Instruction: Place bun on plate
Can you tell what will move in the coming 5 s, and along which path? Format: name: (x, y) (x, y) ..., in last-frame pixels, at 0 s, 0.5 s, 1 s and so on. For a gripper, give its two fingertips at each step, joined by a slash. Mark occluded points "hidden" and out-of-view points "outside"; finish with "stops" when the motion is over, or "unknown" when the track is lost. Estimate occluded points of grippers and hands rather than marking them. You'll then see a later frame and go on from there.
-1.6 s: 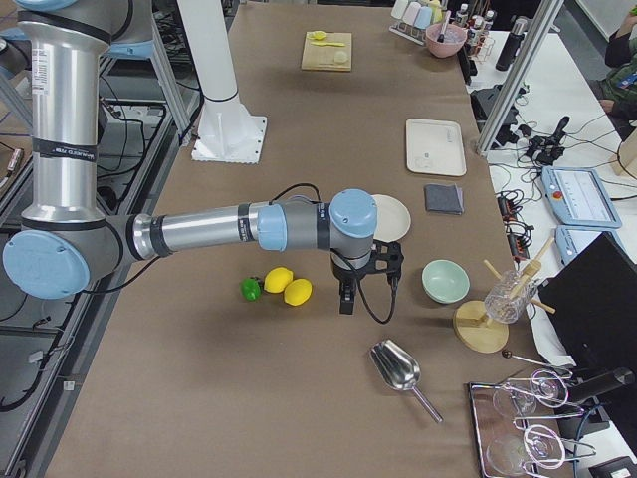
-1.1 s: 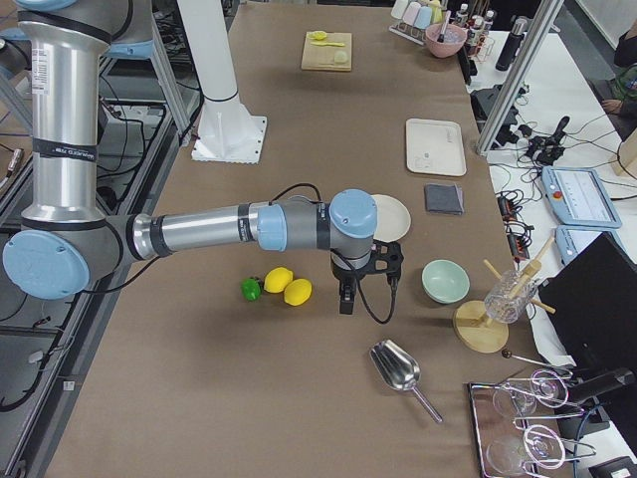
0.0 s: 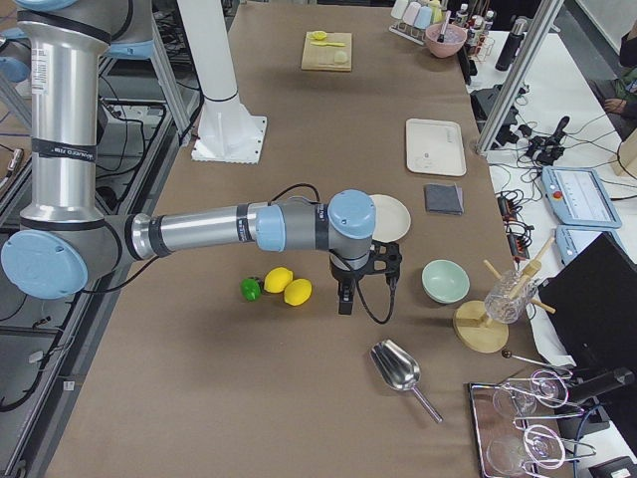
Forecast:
robot's right gripper: (347, 274)/(346, 309) (346, 276)/(344, 310) (347, 275)/(346, 309) (349, 273)/(347, 307) (349, 273)/(348, 307) (349, 273)/(348, 307) (349, 270)/(348, 304) (357, 254)/(359, 286) (375, 234)/(380, 262) (381, 221)/(386, 246) (371, 227)/(374, 250)

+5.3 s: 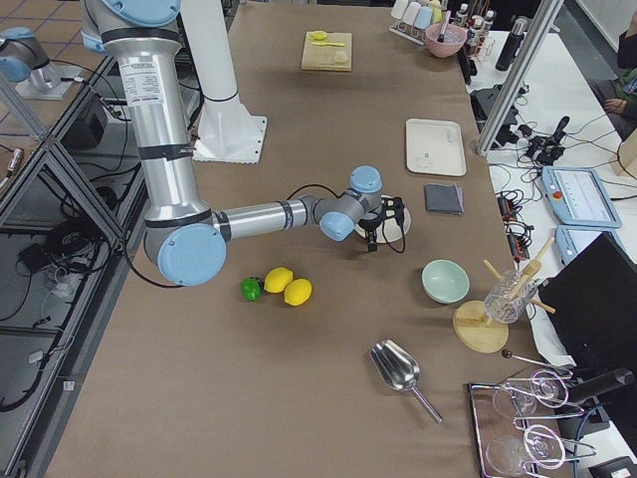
round cream plate: (383, 218) (382, 210) (383, 200) (375, 166) (362, 153) (349, 141) stops
robot's left gripper: outside outside outside outside outside outside outside (359, 10)/(360, 17) (350, 34)/(351, 43) (345, 45)/(345, 53) (343, 49)/(342, 57)
robot's right gripper: (371, 229)/(373, 251) (376, 239)/(376, 242) (389, 212)/(389, 214) (382, 167)/(382, 168) (355, 150)/(355, 151) (346, 152)/(346, 153) (348, 146)/(348, 158) (355, 133)/(353, 154) (360, 133)/(357, 154) (365, 136)/(361, 158) (372, 143)/(368, 165)

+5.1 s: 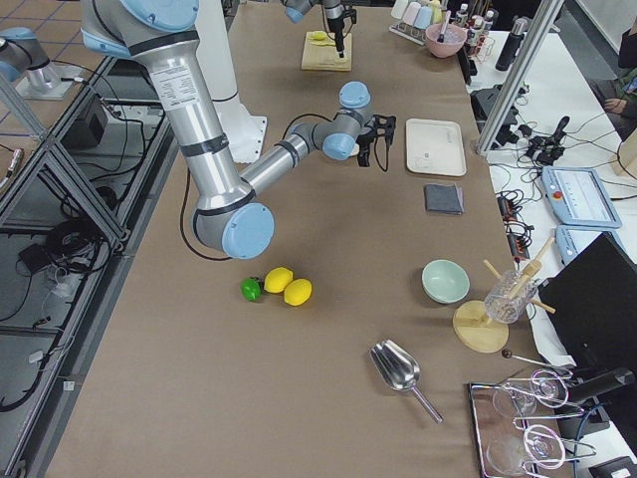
small pale bun: (340, 57) (340, 57) (340, 57) (346, 54) (356, 49) (357, 61) (352, 84) (346, 111) (344, 125) (342, 137) (342, 138)
robot's left gripper: (343, 49)/(342, 57) (342, 52)/(341, 56) (341, 52)/(341, 55) (343, 51)/(343, 53) (353, 44)/(353, 46) (363, 51)/(363, 54) (352, 79)/(353, 81) (346, 105)/(346, 108) (344, 122)/(345, 125) (343, 132)/(343, 135) (343, 131)/(344, 139)
robot's right gripper: (373, 146)/(369, 168) (382, 170)/(381, 192) (382, 204)/(386, 229) (382, 242)/(390, 271) (362, 273)/(368, 305) (345, 294)/(348, 329) (332, 307)/(333, 344) stops

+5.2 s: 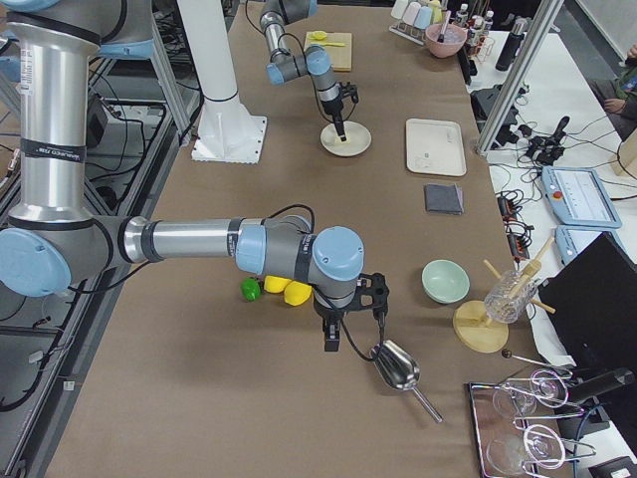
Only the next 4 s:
robot's left gripper: (343, 126)/(345, 138) (358, 93)/(359, 104) (384, 56)/(382, 69) (395, 12)/(395, 23) outside outside stops
robot's right gripper: (330, 305)/(331, 342) (332, 302)/(333, 339) (333, 301)/(334, 338) (333, 301)/(333, 338) (330, 306)/(329, 343) (333, 308)/(331, 346) (350, 299)/(349, 336) (358, 300)/(357, 337) (357, 303)/(356, 339)

